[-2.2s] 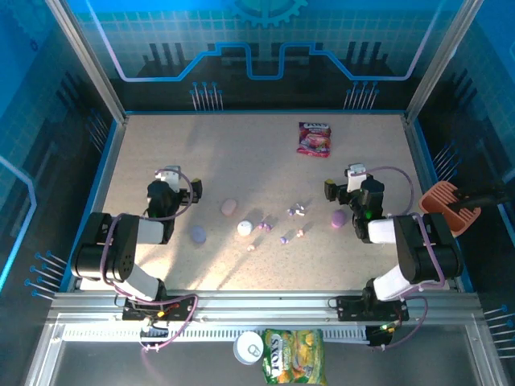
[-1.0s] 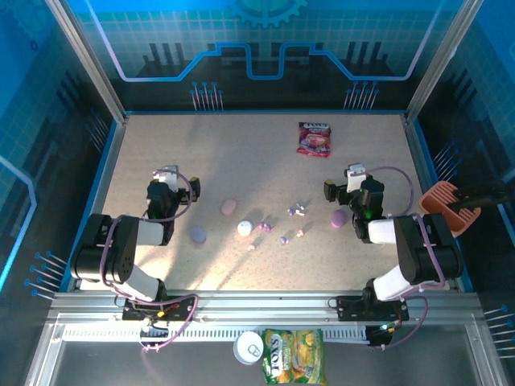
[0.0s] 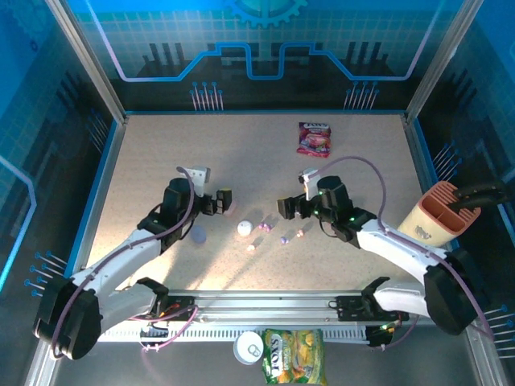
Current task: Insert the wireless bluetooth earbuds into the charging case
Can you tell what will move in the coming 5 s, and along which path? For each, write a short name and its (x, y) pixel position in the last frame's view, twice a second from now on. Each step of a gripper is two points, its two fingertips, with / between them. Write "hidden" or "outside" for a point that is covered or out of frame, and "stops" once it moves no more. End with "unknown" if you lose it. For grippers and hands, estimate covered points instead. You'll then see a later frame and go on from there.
pink charging case: (229, 207) hidden hidden hidden hidden hidden hidden (259, 207) (262, 209) (266, 205) (274, 193)
robot's left gripper: (201, 186)/(228, 191) (211, 205)/(237, 204) (225, 222)/(253, 217) (218, 208)/(241, 208) (225, 208)/(239, 212) (225, 205)/(235, 208) (246, 197)/(253, 203) (261, 206)/(265, 216) (263, 207)/(267, 217) (259, 194)/(271, 221) (265, 180)/(276, 203)
robot's right gripper: (281, 200)/(304, 190) (270, 218)/(294, 209) (281, 223)/(306, 214) (284, 223)/(308, 215) (285, 225)/(310, 217) (289, 220)/(314, 217) (291, 204)/(310, 209) (273, 207)/(284, 209) (265, 210)/(270, 211) (273, 201)/(276, 202) (287, 186)/(288, 189)

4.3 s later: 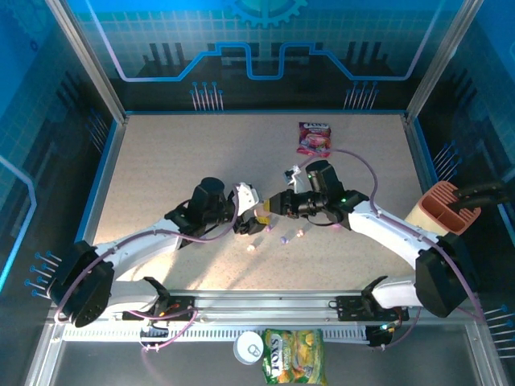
pink charging case: (262, 210) (271, 198) (280, 185) (285, 178) (285, 178) (284, 178) (282, 179) (280, 179) (278, 182) (274, 186) (272, 190)
robot's left gripper: (262, 200)/(269, 219) (261, 184)/(274, 209) (272, 177)/(281, 201) (278, 173)/(283, 197) (282, 173)/(285, 193) (284, 174)/(286, 192) (285, 177)/(287, 190) (284, 178)/(285, 189) (275, 185)/(277, 195) (273, 190)/(276, 199) (271, 191)/(274, 200)
robot's right gripper: (267, 208)/(270, 209) (283, 191)/(284, 194) (291, 180)/(290, 183) (294, 178)/(293, 181) (294, 179)/(292, 182) (292, 179)/(291, 182) (291, 179)/(290, 182) (292, 178)/(289, 189) (298, 180)/(309, 177) (278, 202)/(297, 184) (278, 196)/(299, 179)

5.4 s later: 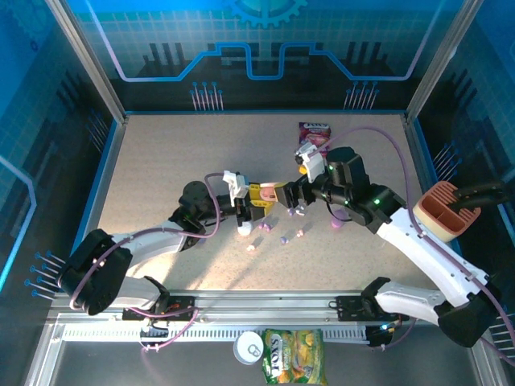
pink charging case: (271, 192) (271, 192) (270, 192) (270, 189) (269, 188) (266, 186) (262, 185) stops
robot's right gripper: (277, 187)/(299, 170) (284, 186)/(306, 170) (273, 199)/(293, 181) (273, 195)/(294, 177) (273, 180)/(295, 165) (284, 179)/(307, 165) (312, 202)/(331, 206) (300, 218)/(309, 223) (296, 225)/(305, 230) stops

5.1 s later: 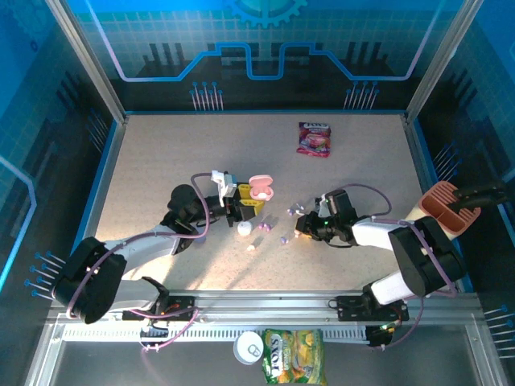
pink charging case: (261, 187) (261, 189) (261, 189) (253, 185) (240, 177) (228, 170) stops
robot's left gripper: (261, 192)/(264, 202) (261, 193)/(264, 203) (261, 194)/(264, 203) (261, 194)/(264, 203) (241, 183)/(245, 191) (230, 175)/(234, 183) stops
robot's right gripper: (296, 227)/(300, 230) (293, 231)/(296, 233) (291, 232)/(295, 234) (290, 233)/(294, 234) (289, 225)/(299, 224) (289, 233)/(297, 229) (287, 236)/(295, 231) (289, 236)/(296, 231) (291, 233)/(302, 228) (282, 233)/(295, 230) (285, 239)/(297, 236)

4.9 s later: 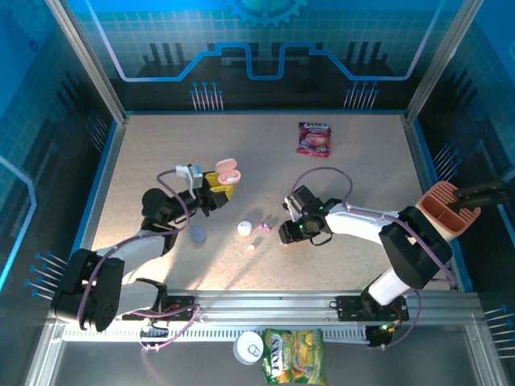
pink charging case: (228, 171) (226, 171) (225, 170) (223, 170) (222, 170) (222, 170) (223, 170) (228, 175) (238, 184) (250, 193) (256, 200)
robot's left gripper: (229, 176)/(233, 185) (229, 177)/(233, 185) (225, 175)/(230, 183) (224, 174)/(228, 182) (224, 175)/(228, 183) (224, 175)/(228, 183) (224, 175)/(228, 183) (226, 178)/(231, 186) (242, 192)/(245, 201) (251, 197)/(254, 207) (255, 204)/(256, 214)
robot's right gripper: (285, 237)/(296, 234) (284, 242)/(295, 239) (287, 232)/(297, 225) (292, 235)/(299, 228) (289, 236)/(296, 229) (291, 236)/(297, 231) (293, 236)/(296, 233) (294, 227)/(299, 226) (297, 222)/(301, 223) (281, 207)/(284, 206) (265, 205)/(268, 203)

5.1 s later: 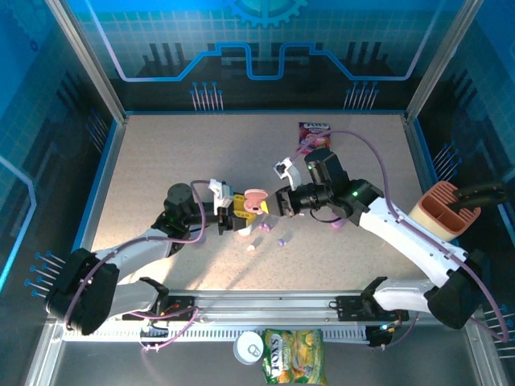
pink charging case: (256, 201) (255, 202) (255, 201) (247, 192) (240, 185) (234, 178) (230, 174) (224, 169) (208, 155) (199, 147) (199, 147)
pink earbud: (260, 207) (257, 206) (255, 206) (249, 196) (243, 189) (238, 183) (234, 179) (228, 173) (213, 159) (205, 150) (205, 150)
robot's left gripper: (255, 205)/(256, 215) (254, 206)/(256, 216) (254, 205)/(255, 215) (250, 198)/(252, 208) (234, 183)/(238, 192) (231, 179)/(235, 189) (231, 178)/(235, 187) (229, 177)/(234, 186) (205, 156)/(211, 162) (201, 153)/(208, 159) (201, 153)/(208, 159)
robot's right gripper: (263, 206)/(266, 204) (260, 205)/(263, 203) (258, 206)/(263, 203) (268, 210)/(278, 204) (267, 231)/(279, 229) (247, 254)/(258, 253) (245, 248)/(255, 247) (240, 241)/(251, 239) (240, 241)/(252, 234) (246, 250)/(255, 240) (247, 248)/(253, 241)

